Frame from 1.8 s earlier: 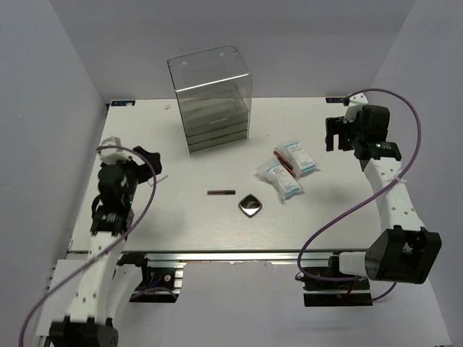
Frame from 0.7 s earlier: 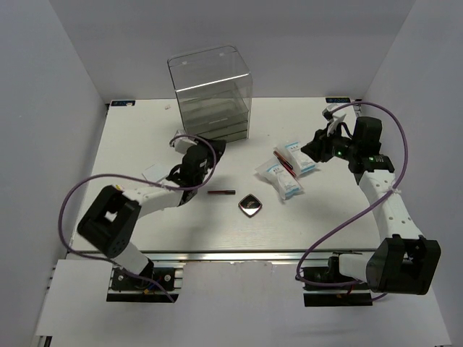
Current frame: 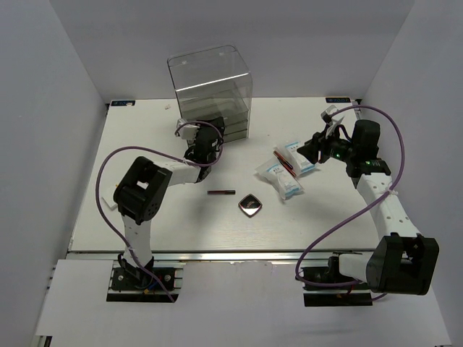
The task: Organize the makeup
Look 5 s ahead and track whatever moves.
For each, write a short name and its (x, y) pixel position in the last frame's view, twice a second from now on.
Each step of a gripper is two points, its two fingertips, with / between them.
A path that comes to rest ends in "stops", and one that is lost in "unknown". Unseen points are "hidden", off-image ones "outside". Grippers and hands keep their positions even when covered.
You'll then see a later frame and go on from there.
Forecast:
clear hinged organizer lid: (213, 85) (213, 83) (213, 81) (213, 79) (213, 78) (214, 72) (214, 66) (214, 62) (213, 59) (212, 67) (211, 72)
white and blue cotton pad packet: (298, 158) (298, 158) (298, 158) (298, 158) (298, 157) (296, 152) (272, 130) (237, 115) (224, 100) hidden (203, 100)
robot's left gripper: (218, 124)/(220, 117) (220, 117)/(220, 117) (223, 118)/(223, 118) (226, 113)/(226, 113) (226, 110)/(226, 110) (227, 100)/(227, 99) (228, 88)/(228, 87) (227, 83)/(227, 83) (224, 79)/(225, 79) (225, 78)/(225, 78) (223, 83)/(223, 82)
robot's right gripper: (297, 149)/(305, 143) (298, 150)/(304, 144) (298, 158)/(308, 152) (296, 152)/(313, 145) (294, 157)/(311, 149) (300, 155)/(302, 154) (276, 131)/(277, 128) (241, 114)/(242, 111) (227, 99)/(228, 96) (215, 103)/(217, 93) (214, 103)/(220, 85)

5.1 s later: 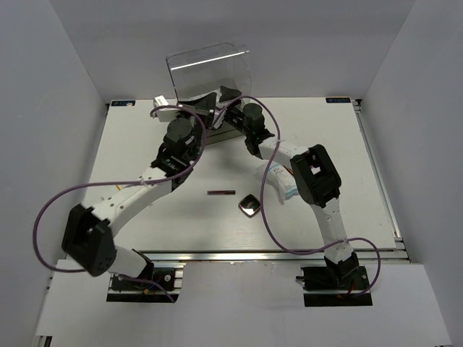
clear hinged organizer lid: (211, 72) (211, 71) (211, 70) (211, 68) (211, 67) (211, 66) (211, 66) (211, 66) (211, 65) (211, 60) (211, 60)
white and blue cotton pad packet: (280, 179) (280, 179) (280, 179) (280, 179) (280, 179) (280, 179) (280, 179) (279, 179) (255, 147) (225, 102) (213, 103)
robot's left gripper: (213, 93)/(213, 92) (193, 130)/(193, 130) (200, 117)/(200, 117) (203, 98)/(204, 98) (202, 92)/(203, 91) (203, 90)/(203, 90) (202, 90)/(203, 89) (200, 90)/(200, 90) (200, 90)/(200, 89) (200, 82)/(201, 81) (200, 82)/(200, 81)
robot's right gripper: (215, 105)/(221, 87) (217, 106)/(224, 87) (218, 104)/(225, 84) (224, 115)/(231, 96) (233, 128)/(242, 107) (275, 152)/(290, 138) (273, 187)/(287, 178) (282, 184)/(282, 184) (258, 152)/(258, 152) (226, 106)/(226, 106) (217, 106)/(223, 88)

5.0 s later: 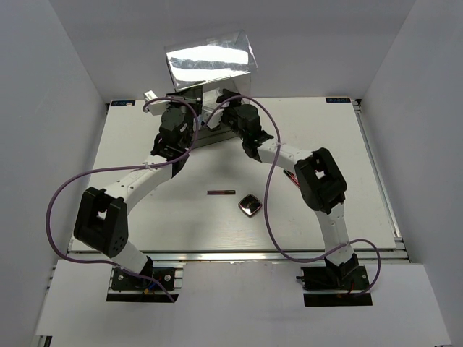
clear hinged organizer lid: (211, 60) (211, 63) (211, 80) stops
clear organizer drawer: (215, 130) (215, 130) (215, 130) (215, 130) (215, 130) (215, 130) (215, 130) (215, 129) (215, 129) (217, 134) (220, 140)
robot's left gripper: (200, 82)/(200, 82) (202, 88)/(202, 87) (204, 140)/(206, 133) (206, 157)/(209, 149) (215, 135)/(216, 131) (217, 128)/(218, 123) (215, 133)/(216, 128) (216, 128)/(216, 125) (217, 128)/(217, 128) (225, 138)/(225, 137) (226, 148)/(226, 148)
robot's right gripper: (218, 109)/(224, 90) (243, 124)/(247, 115) (253, 161)/(259, 149) (243, 154)/(253, 147) (257, 149)/(266, 146) (265, 146)/(273, 143) (267, 145)/(275, 142) (268, 144)/(277, 141) (269, 145)/(278, 142) (270, 149)/(278, 147) (271, 151)/(280, 148)

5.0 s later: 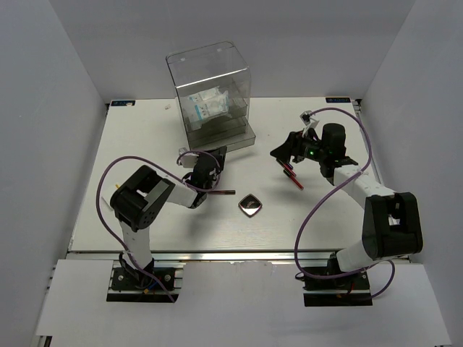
coral lip gloss with black cap: (284, 160) (284, 160) (284, 160) (284, 160) (284, 160) (284, 160) (284, 160) (284, 159) (285, 155) (276, 141) (243, 138)
robot's left gripper: (226, 149)/(226, 148) (228, 160)/(231, 147) (220, 176)/(230, 165) (206, 178)/(223, 173) (201, 186)/(218, 182) (195, 187)/(212, 183) stops
robot's right gripper: (271, 152)/(280, 149) (271, 162)/(284, 156) (283, 166)/(298, 153) (292, 162)/(302, 155) (286, 152)/(295, 148) (277, 153)/(285, 148) (273, 156)/(280, 151) (274, 154)/(278, 151) (276, 151)/(277, 150) (270, 128)/(271, 126) (214, 137)/(214, 134)

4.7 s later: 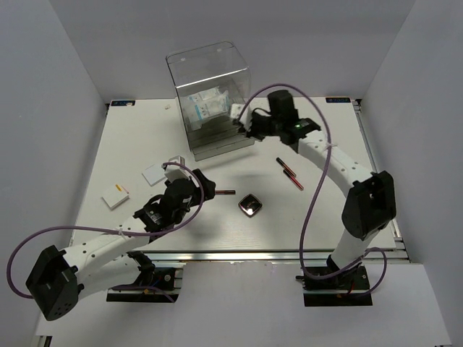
coral lip gloss with black cap: (252, 135) (234, 141) (227, 145) stops
red lip gloss with black cap: (287, 167) (287, 167) (287, 167) (287, 167) (287, 167) (287, 167) (287, 167) (280, 159) (273, 150) (262, 142) (230, 139)
robot's left gripper: (196, 188)/(214, 183) (197, 189)/(214, 183) (197, 192)/(215, 186) (198, 192)/(217, 187) (201, 191)/(222, 187) (201, 191)/(223, 187) (201, 192)/(223, 188) (201, 192)/(223, 188) (201, 193)/(223, 188) (203, 192)/(222, 186) (208, 187)/(218, 179)
robot's right gripper: (238, 132)/(238, 129) (216, 137)/(216, 135) (217, 140)/(217, 129) (270, 119)/(272, 118) (290, 158)/(299, 154) (291, 159)/(298, 156) (279, 163)/(285, 160) (281, 164)/(284, 162) (279, 160)/(280, 159) (248, 137)/(248, 134) (220, 133)/(220, 131)

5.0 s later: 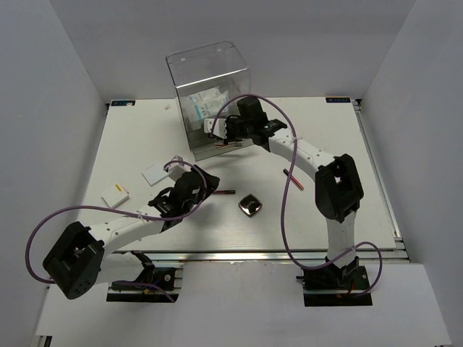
red lip gloss with black cap: (227, 138) hidden hidden (232, 132) (238, 142) stops
dark red lip gloss with black cap: (221, 192) (221, 192) (221, 192) (221, 192) (220, 193) (217, 183) (217, 149) (213, 139) (210, 131) (210, 130) (212, 143)
robot's left gripper: (208, 187)/(218, 178) (213, 191)/(219, 178) (222, 198)/(225, 186) (218, 199)/(221, 189) (220, 198)/(221, 194) (215, 187)/(215, 184) (217, 148)/(217, 145) (210, 138)/(210, 130) (215, 136)/(215, 126) (203, 148)/(212, 137) (185, 169)/(199, 161)
robot's right gripper: (220, 133)/(220, 130) (225, 140)/(226, 126) (267, 140)/(276, 129) (276, 164)/(285, 154) (279, 166)/(288, 157) (279, 167)/(290, 156) (279, 175)/(290, 165) (279, 179)/(291, 168) (280, 179)/(293, 169) (286, 177)/(298, 171) (291, 180)/(298, 176)

